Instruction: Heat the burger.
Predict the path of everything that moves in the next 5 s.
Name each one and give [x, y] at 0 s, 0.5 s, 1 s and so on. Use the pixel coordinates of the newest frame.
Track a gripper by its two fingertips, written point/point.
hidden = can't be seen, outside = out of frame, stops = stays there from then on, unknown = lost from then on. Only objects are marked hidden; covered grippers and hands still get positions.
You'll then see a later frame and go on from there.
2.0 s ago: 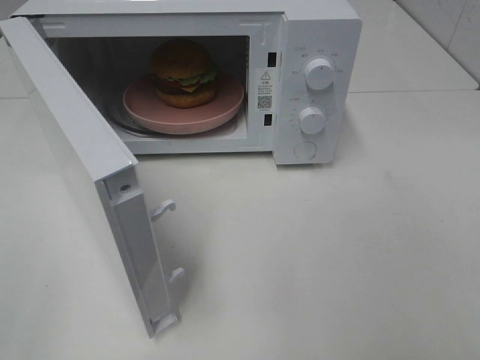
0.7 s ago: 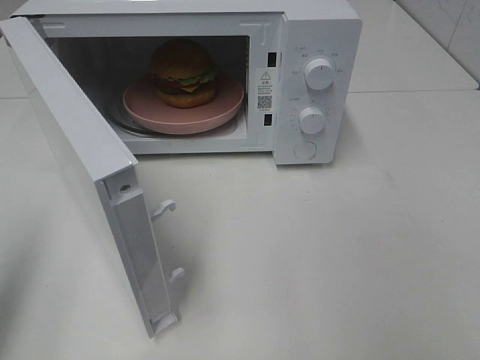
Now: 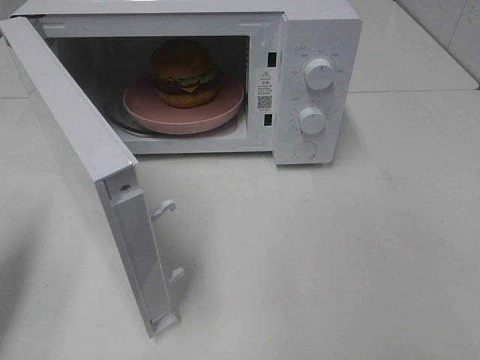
white microwave door: [89, 169] [89, 169] [90, 168] [108, 157] [147, 122] [155, 105] [156, 102] [156, 99] stops
left gripper: outside outside [35, 141]/[37, 147] [63, 129]/[65, 134] [106, 121]/[108, 126] [142, 111]/[145, 115] [179, 105]/[182, 110] [216, 100]/[219, 104] [251, 101]/[254, 106] [277, 132]/[281, 136] [285, 194]/[290, 199]

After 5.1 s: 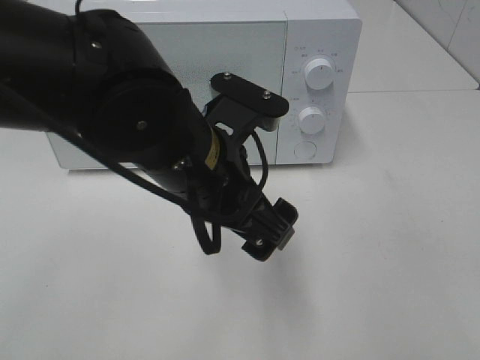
left gripper: [286, 209]/[291, 213] [201, 215]/[205, 220] outside outside outside outside outside outside outside outside outside

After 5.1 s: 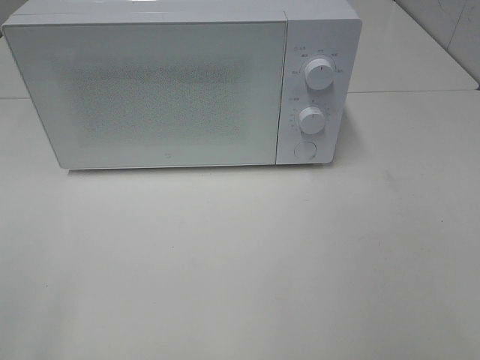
right gripper: outside outside outside outside outside outside outside [325, 112]/[401, 112] [314, 115]/[385, 115] [295, 120]/[358, 120] [283, 117]/[343, 117]

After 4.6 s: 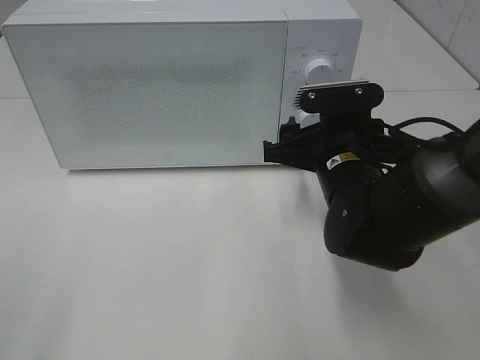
right gripper: [291, 121]/[353, 121] [281, 115]/[341, 115] [281, 113]/[341, 114] [292, 117]/[330, 118] [301, 115]/[323, 122] [306, 110]/[317, 130] [310, 108]/[312, 132] [310, 108]/[312, 132] [298, 101]/[302, 143] [285, 94]/[295, 153] [276, 98]/[305, 153]

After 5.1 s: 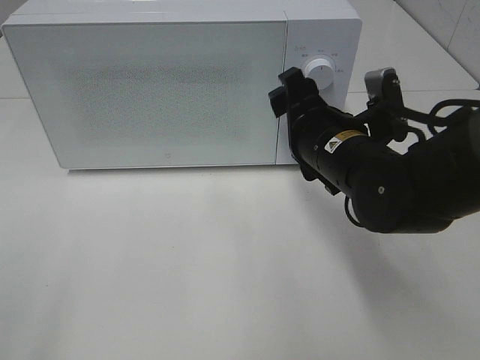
right gripper: [275, 98]/[307, 153] [266, 120]/[274, 166] outside outside outside outside outside outside outside outside outside

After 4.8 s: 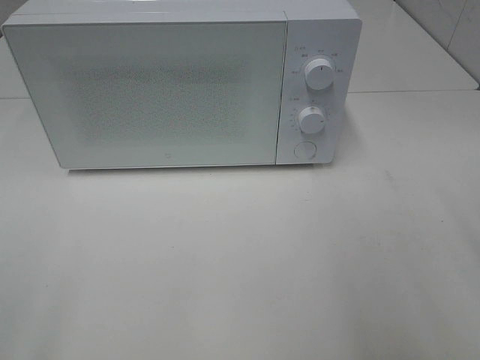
right gripper: outside [455, 100]/[457, 106] [417, 114]/[416, 120] [354, 132]/[353, 136] [335, 148]/[335, 153] [328, 165]/[328, 171] [320, 166]/[321, 172] [313, 156]/[314, 162] [307, 150]/[308, 155] stops

